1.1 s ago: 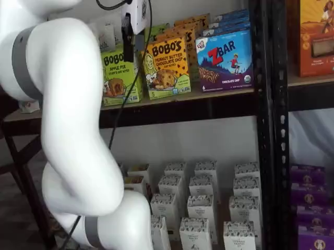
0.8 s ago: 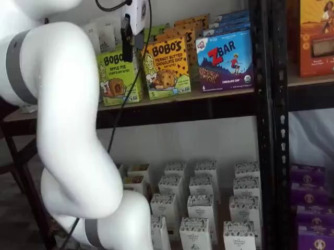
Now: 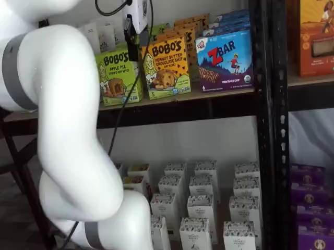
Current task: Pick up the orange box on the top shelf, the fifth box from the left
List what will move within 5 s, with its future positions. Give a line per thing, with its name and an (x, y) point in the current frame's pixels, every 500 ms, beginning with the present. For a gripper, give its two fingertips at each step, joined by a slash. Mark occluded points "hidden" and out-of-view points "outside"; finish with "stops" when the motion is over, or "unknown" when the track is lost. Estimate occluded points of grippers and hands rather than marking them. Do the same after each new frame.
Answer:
gripper: (136, 59)/(146, 45) (146, 54)/(154, 38) (152, 48)/(159, 32) (153, 46)/(160, 31) (154, 44)/(161, 30) (151, 46)/(158, 33) (149, 49)/(156, 37) (151, 51)/(158, 40) (152, 54)/(159, 43) (154, 57)/(161, 46) (155, 59)/(162, 47)

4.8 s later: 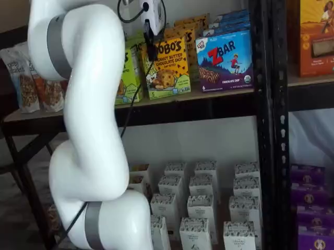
orange Bobo's peanut butter box: (167, 68) (167, 68) (167, 68) (167, 68) (167, 68) (166, 68) (166, 67) (165, 67) (163, 66) (159, 64) (156, 65)
gripper: (155, 58)/(162, 47) (156, 59)/(162, 48) (157, 58)/(162, 50) (157, 58)/(162, 50) (157, 58)/(161, 50) (157, 58)/(160, 53) (158, 58)/(160, 55) (157, 57)/(159, 53) (156, 54)/(158, 51) (151, 52)/(153, 48) (147, 52)/(149, 49)

